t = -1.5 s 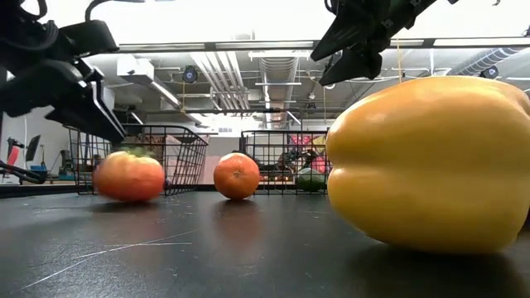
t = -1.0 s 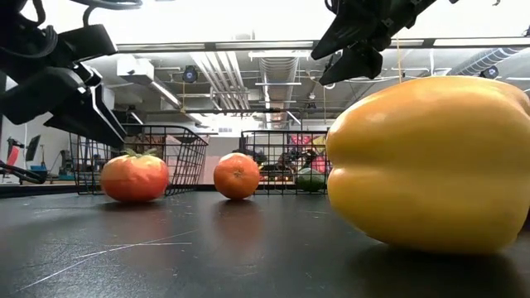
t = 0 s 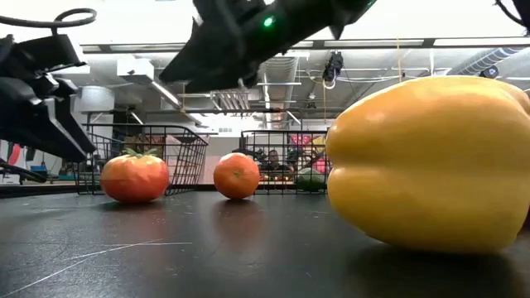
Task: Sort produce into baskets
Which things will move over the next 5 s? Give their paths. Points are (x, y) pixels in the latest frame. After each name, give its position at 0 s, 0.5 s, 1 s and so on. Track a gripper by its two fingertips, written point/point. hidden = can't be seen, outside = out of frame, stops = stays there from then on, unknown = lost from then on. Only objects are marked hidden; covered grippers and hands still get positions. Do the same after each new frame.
red tomato: (134, 177) (134, 177) (135, 177) (135, 177) (136, 177) (132, 176) (145, 165) (173, 115) (245, 97) (271, 129) (279, 148)
left gripper: (84, 162)/(95, 150) (90, 162)/(99, 151) (95, 162)/(102, 151) (99, 161)/(105, 151) (100, 159)/(107, 149) (100, 159)/(107, 149) (108, 103)/(115, 95) (119, 69)/(124, 63) (125, 49)/(129, 44) stops
right gripper: (159, 79)/(185, 90) (146, 105)/(175, 112) (133, 130)/(165, 134) (120, 149)/(154, 152) (126, 168)/(156, 164) (124, 166)/(152, 163) (140, 151)/(168, 151) (171, 96)/(197, 101) (241, 83)/(261, 86) (264, 118)/(285, 119) (271, 138)/(293, 138)

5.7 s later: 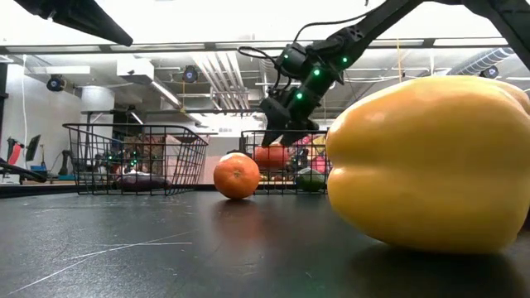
red tomato: (271, 157) (267, 160) (267, 160) (278, 175) (274, 177) stops
left gripper: (130, 46)/(133, 41) (130, 46)/(133, 41) (130, 46)/(133, 41) (131, 46)/(134, 40) (132, 43)/(136, 35) (110, 45)/(115, 35) (50, 55)/(56, 47) outside outside outside outside
right gripper: (263, 146)/(282, 145) (262, 150)/(280, 147) (261, 150)/(279, 148) (263, 132)/(279, 137) (271, 86)/(285, 99) (289, 42)/(300, 68) (310, 30)/(316, 64) (316, 32)/(320, 68) (318, 41)/(323, 78) stops

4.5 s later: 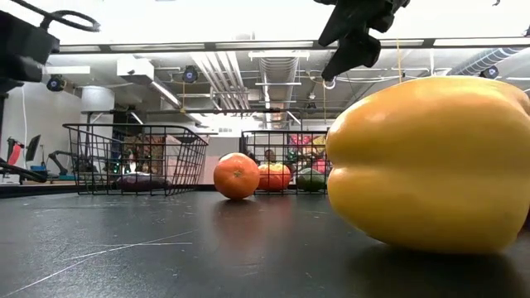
yellow lemon: hidden hidden hidden (29, 130) hidden (259, 0) hidden (287, 0) (289, 2) (297, 17) (310, 62)
left gripper: outside outside outside (22, 132)/(48, 121) outside outside outside outside outside outside (194, 19)/(195, 25)
right gripper: (319, 44)/(323, 79) (319, 44)/(323, 79) (313, 38)/(316, 73) (301, 24)/(303, 48) (280, 0)/(286, 0) (273, 0)/(279, 0) (270, 0)/(276, 0) (273, 0)/(281, 1) (278, 0)/(288, 3) (289, 10)/(301, 21) (303, 64)/(320, 61)

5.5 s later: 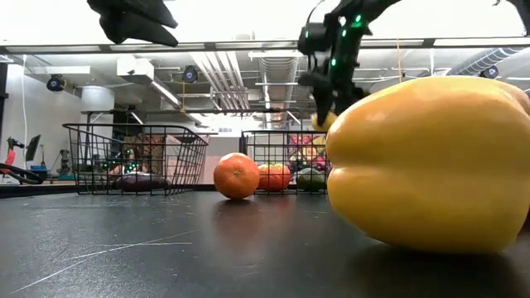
yellow lemon: (324, 122) (324, 137) (325, 148) (326, 161) (331, 176) (336, 179) stops
left gripper: (176, 26)/(177, 46) (176, 28)/(177, 46) (176, 29)/(176, 46) (176, 29)/(176, 46) (177, 32)/(177, 49) (179, 41)/(178, 57) (177, 48)/(176, 69) (167, 23)/(170, 54) (151, 14)/(153, 41) (133, 40)/(131, 53) (140, 40)/(139, 51)
right gripper: (320, 126)/(335, 118) (322, 142)/(335, 136) (323, 154)/(335, 149) (323, 157)/(336, 153) (320, 147)/(334, 144) (314, 122)/(327, 121) (322, 80)/(333, 84) (362, 69)/(365, 69) (410, 103)/(401, 93) (431, 145)/(416, 139) (431, 169)/(415, 162)

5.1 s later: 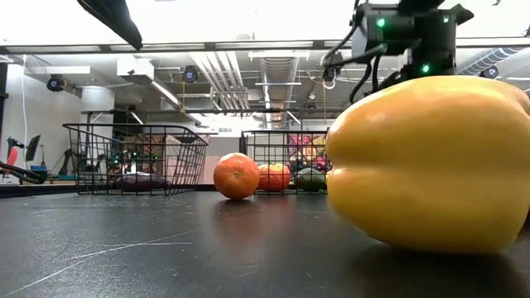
white garlic bulb: hidden hidden hidden hidden (248, 43) (233, 42) (234, 45) (228, 41) (201, 46) (163, 84) (133, 118)
left gripper: (142, 40)/(141, 50) (147, 41)/(145, 50) (140, 69)/(143, 65) (172, 38)/(169, 38) (198, 17)/(192, 25) (218, 10)/(212, 33) (226, 10)/(214, 28) (220, 10)/(209, 20) (197, 25)/(191, 31) (169, 68)/(165, 68) (146, 107)/(144, 104)
right gripper: (431, 174)/(415, 167) (422, 190)/(411, 182) (418, 175)/(408, 169) (308, 83)/(316, 93) (236, 26)/(255, 48) (219, 24)/(241, 47) (220, 24)/(243, 50) (220, 21)/(239, 51) (220, 17)/(231, 46) (224, 22)/(236, 49) (228, 25)/(240, 51)

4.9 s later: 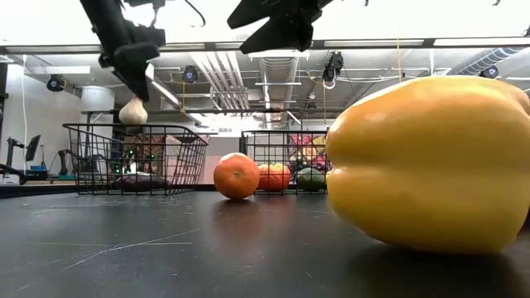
white garlic bulb: (133, 113) (129, 138) (154, 147) (165, 152) (170, 161) (170, 173) (171, 183) stops
left gripper: (147, 102)/(144, 99) (146, 126)/(142, 124) (166, 137)/(163, 135) (177, 141)/(173, 139) (179, 138)/(175, 136) (177, 131)/(172, 129) (175, 117)/(171, 114) (174, 82)/(179, 74) (170, 78)/(174, 68) (175, 78)/(179, 67) (179, 79)/(183, 66)
right gripper: (228, 25)/(240, 50) (229, 26)/(242, 53) (232, 32)/(244, 57) (235, 36)/(247, 60) (237, 38)/(248, 62) (238, 41)/(250, 64) (240, 43)/(251, 66) (255, 56)/(263, 70) (324, 104)/(320, 82) (396, 93)/(391, 77) (454, 84)/(447, 73)

